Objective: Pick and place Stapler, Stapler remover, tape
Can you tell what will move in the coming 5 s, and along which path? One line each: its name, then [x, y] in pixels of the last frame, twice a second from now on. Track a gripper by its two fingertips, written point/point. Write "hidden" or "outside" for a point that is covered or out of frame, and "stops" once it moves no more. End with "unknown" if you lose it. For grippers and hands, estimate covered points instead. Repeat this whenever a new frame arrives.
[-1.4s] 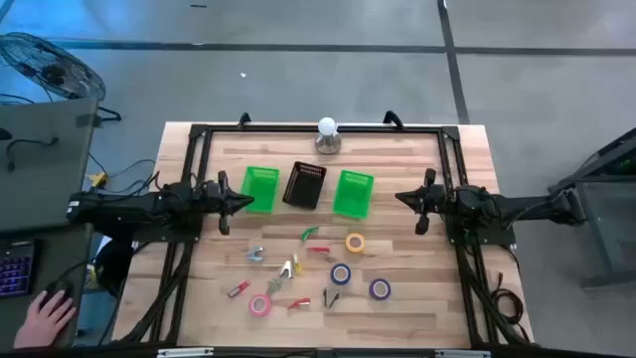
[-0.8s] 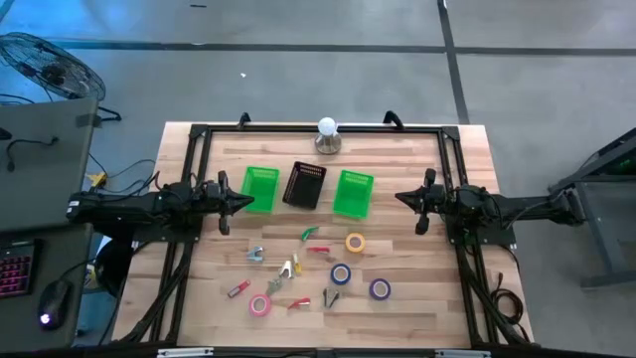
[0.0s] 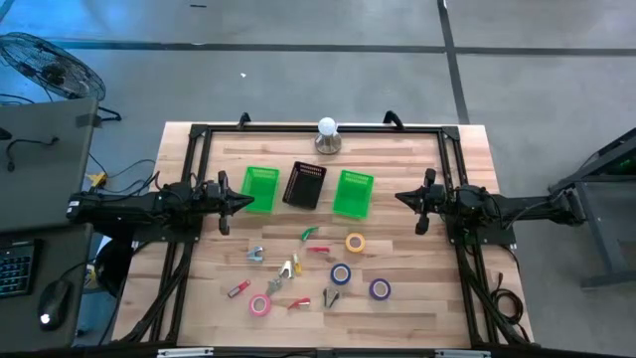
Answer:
yellow tape roll: [355, 243] [355, 243] [355, 243] [355, 243] [355, 243] [355, 243] [355, 243] [352, 237] [336, 210] [319, 183] [311, 177]
robot's right gripper: [394, 196]/[394, 196] [394, 196]/[394, 196] [394, 197]/[394, 196] [398, 192]/[399, 189] [385, 205]/[385, 193] [365, 225]/[363, 214] [361, 246]/[359, 236] [358, 254]/[356, 245] [344, 242]/[344, 240] [314, 202]/[314, 200] [311, 183]/[311, 181]

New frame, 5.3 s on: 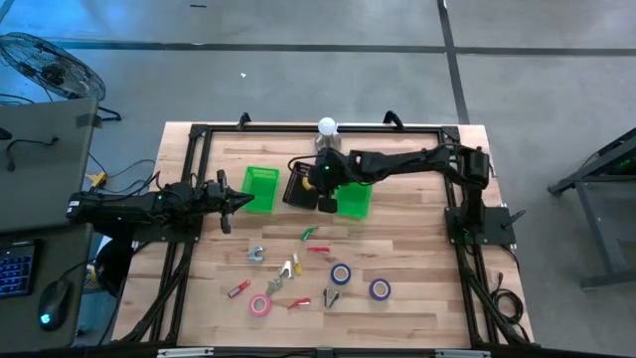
yellow tape roll: [309, 182] [301, 190] stops
robot's left gripper: [254, 197]/[254, 197] [254, 198]/[254, 198] [254, 200]/[254, 200] [255, 203]/[255, 203] [255, 203]/[255, 203] [255, 204]/[255, 204] [255, 204]/[255, 204] [255, 205]/[255, 205] [255, 210]/[255, 210] stops
robot's right gripper: [309, 191]/[309, 189] [305, 193]/[306, 180] [345, 229]/[346, 213] [375, 268]/[378, 254] [380, 287]/[384, 273] [346, 263]/[347, 249] [330, 253]/[329, 240] [325, 263]/[322, 251] [321, 255]/[321, 254] stops

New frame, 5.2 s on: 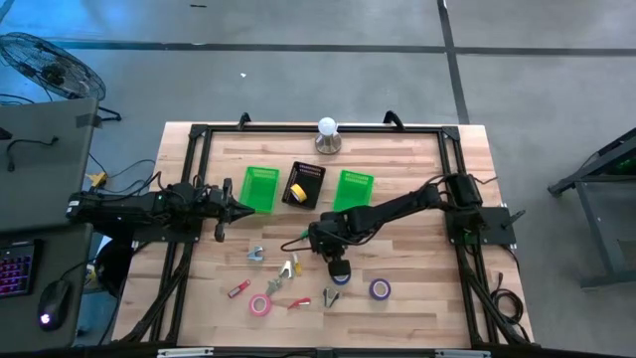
robot's right gripper: [326, 253]/[326, 253] [329, 257]/[328, 252] [330, 256]/[329, 253] [336, 218]/[337, 216] [351, 197]/[352, 195] [348, 200]/[352, 190] [320, 229]/[318, 217] [310, 233]/[306, 222] [312, 239]/[307, 228] [308, 227]/[307, 225] [319, 208]/[318, 207]

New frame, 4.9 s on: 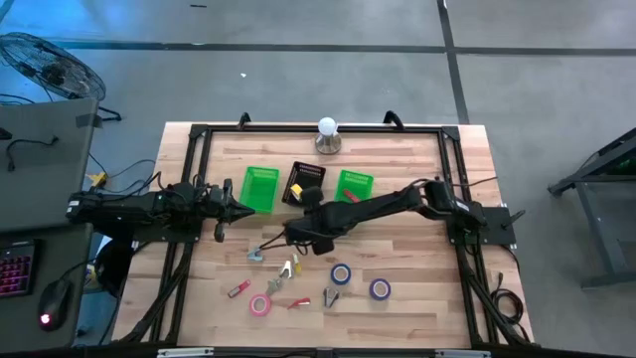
robot's right gripper: [313, 214]/[312, 212] [341, 194]/[342, 192] [356, 195]/[357, 194] [344, 206]/[349, 192] [331, 241]/[323, 228] [329, 270]/[318, 266] [336, 299]/[326, 297] [325, 302]/[314, 297] [331, 305]/[320, 301] stops

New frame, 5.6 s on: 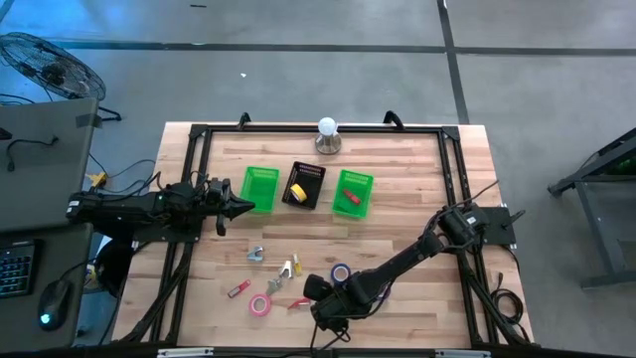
black staple remover: hidden hidden hidden hidden hidden hidden hidden hidden [275, 277] [265, 257] [255, 235]
blue tape roll: [341, 273] [341, 273] [341, 273] [341, 273] [341, 273] [342, 271] [342, 262] [342, 260] hidden [342, 259] [342, 259]
robot's left gripper: [255, 206]/[255, 206] [255, 207]/[255, 207] [255, 209]/[255, 209] [255, 210]/[255, 210] [255, 210]/[255, 210] [255, 210]/[255, 210] [255, 209]/[255, 209] [254, 213]/[254, 213] [249, 213]/[248, 213] [241, 205]/[241, 205] [242, 188]/[239, 202]
robot's right gripper: [333, 300]/[322, 296] [337, 303]/[326, 298] [336, 304]/[326, 299] [338, 298]/[329, 293] [341, 295]/[332, 290] [343, 293]/[335, 287] [340, 284]/[336, 281] [312, 270]/[309, 267] [292, 269]/[290, 264] [260, 258]/[258, 252] [249, 232]/[247, 227]

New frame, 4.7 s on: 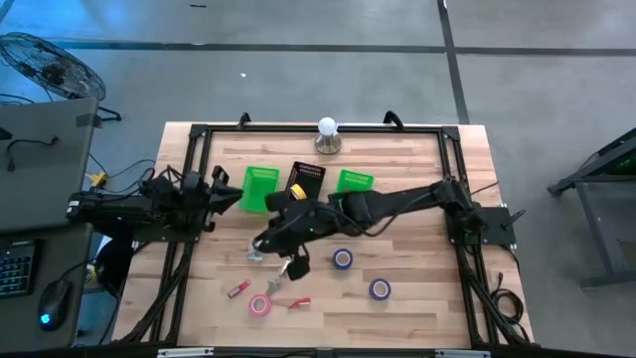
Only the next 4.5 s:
black staple remover: [258, 244] [253, 230] [248, 216] [246, 210] [245, 208] [244, 207] [244, 205] [244, 201] [254, 183] [255, 172]
robot's left gripper: [243, 191]/[242, 195] [246, 195]/[244, 210] [250, 201]/[248, 217] [256, 203]/[254, 219] [260, 206]/[258, 222] [257, 202]/[255, 218] [256, 198]/[255, 214] [258, 197]/[258, 205] [262, 183]/[263, 191] [265, 169]/[267, 176]
robot's right gripper: [257, 247]/[256, 241] [246, 223]/[244, 217] [246, 219]/[244, 213] [245, 217]/[243, 211] [244, 209]/[244, 203] [244, 206]/[243, 201] [244, 207]/[244, 202] [245, 210]/[244, 201] [269, 212]/[271, 191] [329, 204]/[337, 186]

